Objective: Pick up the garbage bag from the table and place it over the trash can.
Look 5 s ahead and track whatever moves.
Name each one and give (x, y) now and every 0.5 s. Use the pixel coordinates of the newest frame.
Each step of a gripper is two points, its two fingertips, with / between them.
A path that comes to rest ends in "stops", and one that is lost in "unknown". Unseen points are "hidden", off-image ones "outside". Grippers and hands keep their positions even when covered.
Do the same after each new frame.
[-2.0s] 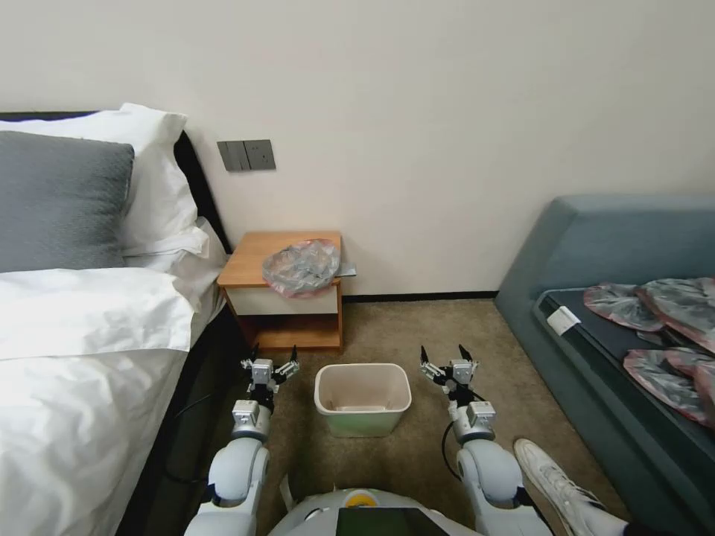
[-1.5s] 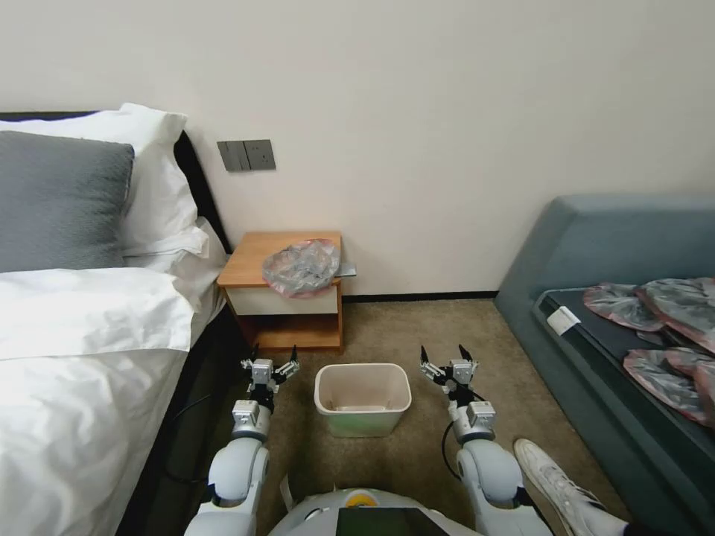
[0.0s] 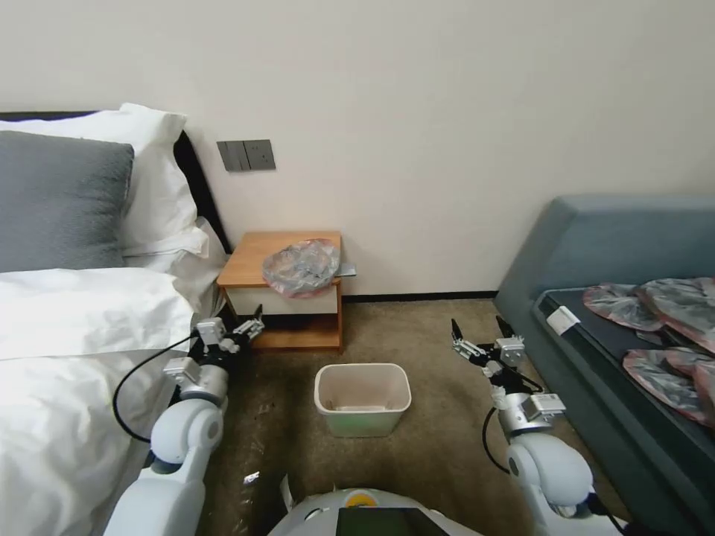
translucent gray garbage bag: (303, 268) (303, 268) (303, 268) (303, 268) (303, 268) (303, 268) (305, 270) (308, 283) (312, 319) (325, 366) (332, 383)
left gripper: (227, 304)/(260, 304) (229, 307)/(261, 307) (238, 321)/(265, 322) (238, 325)/(264, 326) (240, 328)/(267, 329) (244, 331)/(269, 332) (242, 330)/(268, 332) (235, 329)/(259, 331) (227, 327)/(250, 328) (230, 325)/(252, 326) (234, 324)/(256, 325)
right gripper: (452, 318)/(497, 316) (429, 300)/(467, 279) (391, 293)/(410, 264) (362, 287)/(369, 259) (350, 280)/(354, 256) (345, 275)/(346, 263) (346, 271)/(347, 268) (351, 281)/(352, 278) (356, 316)/(357, 314) (365, 357)/(366, 355) (374, 370)/(375, 368)

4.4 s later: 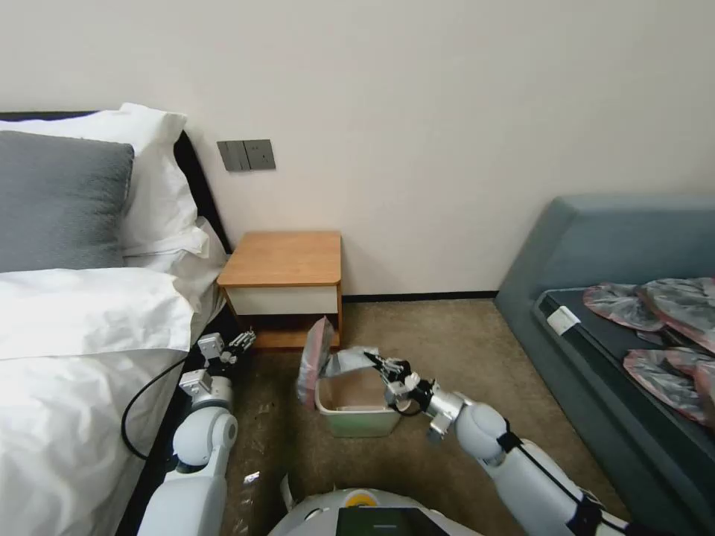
translucent gray garbage bag: (323, 362) (332, 383) (334, 385) (333, 390) (333, 391) (334, 392) (336, 392) (336, 392) (335, 393) (341, 393) (346, 392)
left gripper: (229, 325)/(251, 326) (234, 324)/(256, 325) (237, 326)/(259, 327) (244, 328)/(269, 329) (265, 347)/(295, 351) (288, 368)/(321, 374) (304, 383)/(336, 386) (308, 384)/(340, 385) (298, 380)/(328, 383) (303, 384)/(330, 387) (310, 386)/(334, 390)
right gripper: (363, 354)/(364, 352) (373, 371)/(374, 368) (379, 368)/(380, 366) (397, 382)/(404, 354) (398, 376)/(411, 342) (394, 367)/(412, 331) stops

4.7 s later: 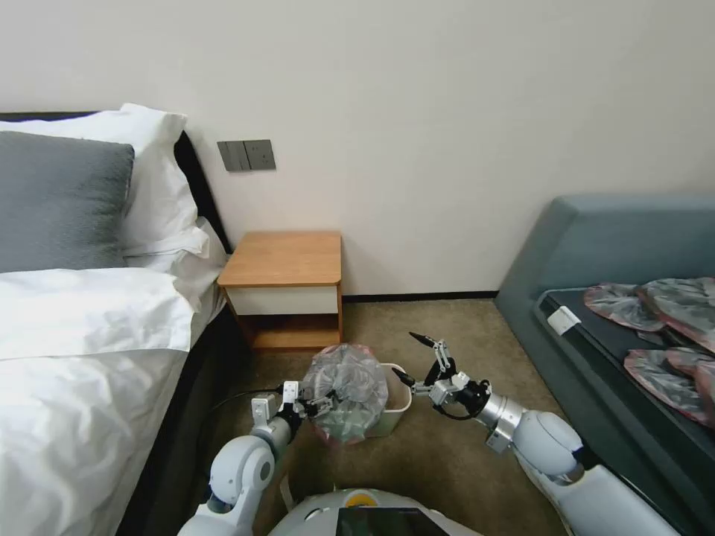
translucent gray garbage bag: (345, 393) (346, 391) (346, 387) (343, 383) (340, 383) (334, 370) (324, 356) (321, 352) (321, 350) (310, 345) (307, 343)
pale green trash can: (362, 399) (362, 399) (362, 399) (361, 401) (359, 404) (355, 387) (346, 369) (343, 363) (343, 360) (335, 355) (330, 353)
left gripper: (309, 387)/(334, 391) (311, 385)/(333, 389) (313, 383)/(331, 387) (317, 383)/(323, 386) (315, 383)/(320, 385) (310, 370)/(314, 372) (300, 355)/(305, 357) (298, 349)/(302, 351) (298, 345)/(302, 348) (289, 341)/(293, 344) (283, 340)/(287, 342)
right gripper: (392, 367)/(409, 333) (391, 369)/(408, 334) (390, 370)/(408, 335) (390, 370)/(406, 335) (389, 371)/(406, 335) (388, 363)/(408, 328) (383, 331)/(416, 304) (365, 327)/(401, 305) (343, 343)/(370, 322) (323, 331)/(351, 313) (316, 323)/(338, 311)

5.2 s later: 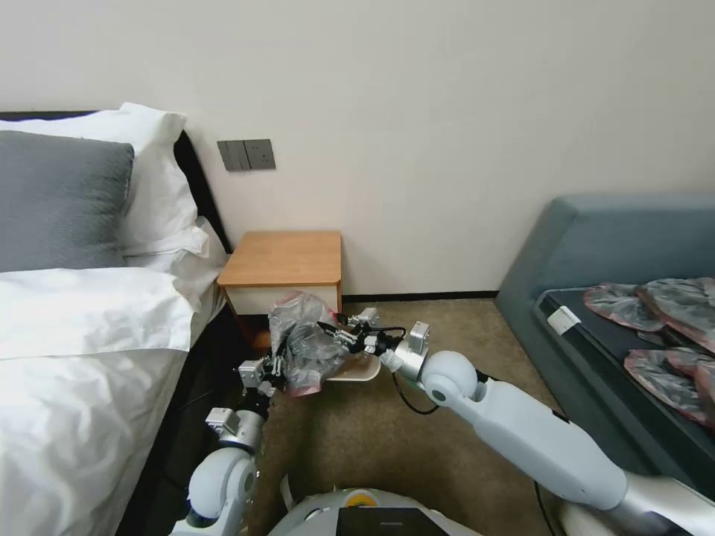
translucent gray garbage bag: (306, 343) (308, 343) (316, 345) (324, 347) (328, 349) (328, 350) (328, 351) (317, 350) stops
right gripper: (317, 322)/(335, 313) (326, 318)/(330, 316) (344, 313)/(347, 312) (362, 314)/(366, 313) (373, 322)/(381, 315) (379, 334)/(393, 317) (384, 343)/(404, 318) (362, 335)/(390, 314) (349, 330)/(380, 331) (339, 341)/(371, 342) (334, 345)/(366, 346)

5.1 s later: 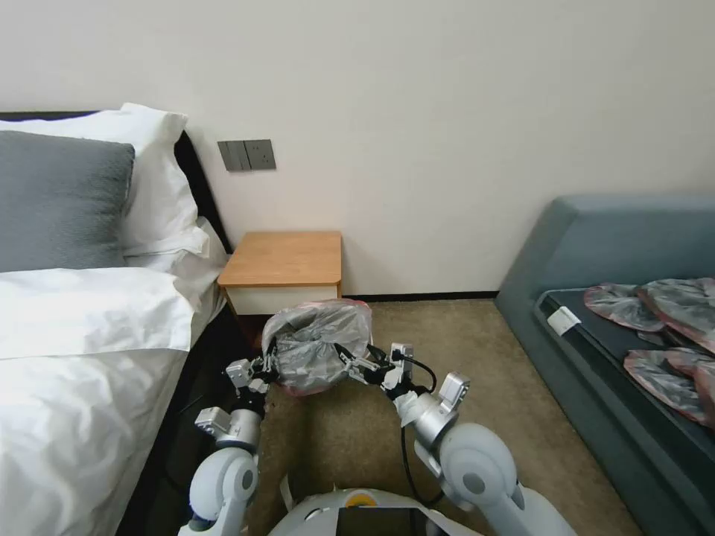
translucent gray garbage bag: (316, 345) (317, 343) (317, 341) (318, 339) (318, 338) (321, 336) (324, 338) (320, 336) (327, 337) (334, 344) (336, 341)
pale green trash can: (317, 346) (317, 345) (317, 343) (317, 341) (317, 339) (320, 337) (322, 337) (320, 336) (324, 336) (331, 343) (331, 338)
left gripper: (271, 338)/(276, 341) (271, 337)/(276, 339) (271, 336)/(275, 338) (270, 335)/(274, 337) (269, 334)/(273, 336) (271, 333)/(276, 335) (275, 334)/(279, 336) (273, 333)/(277, 335) (280, 337)/(284, 339) (287, 342)/(291, 345) (286, 340)/(291, 343)
right gripper: (334, 343)/(366, 344) (339, 340)/(362, 343) (346, 340)/(362, 343) (355, 341)/(366, 343) (364, 342)/(369, 343) (371, 344)/(374, 344) (378, 348)/(381, 348) (372, 363)/(391, 350) (372, 316)/(398, 319) (379, 289)/(397, 303) (368, 294)/(384, 307)

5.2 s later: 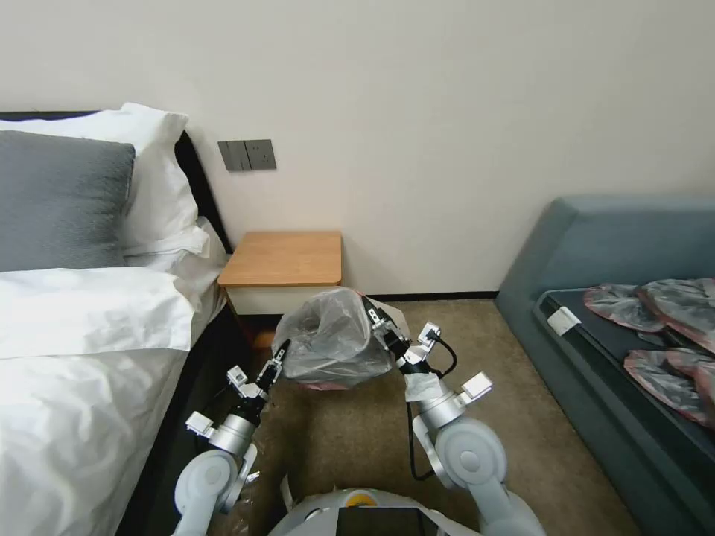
translucent gray garbage bag: (336, 339) (338, 338) (339, 336) (341, 335) (341, 337) (341, 341) (343, 339) (342, 337) (339, 342) (335, 349) (332, 355)
pale green trash can: (331, 336) (333, 335) (335, 335) (337, 334) (338, 336) (340, 339) (342, 337) (341, 336) (338, 341) (334, 350) (332, 356)
right gripper: (363, 296)/(379, 308) (367, 295)/(378, 304) (370, 294)/(378, 299) (375, 294)/(379, 296) (385, 297)/(388, 298) (392, 306)/(395, 307) (396, 312)/(399, 312) (400, 319)/(412, 316) (391, 327)/(408, 319) (372, 334)/(388, 319) (357, 339)/(372, 319)

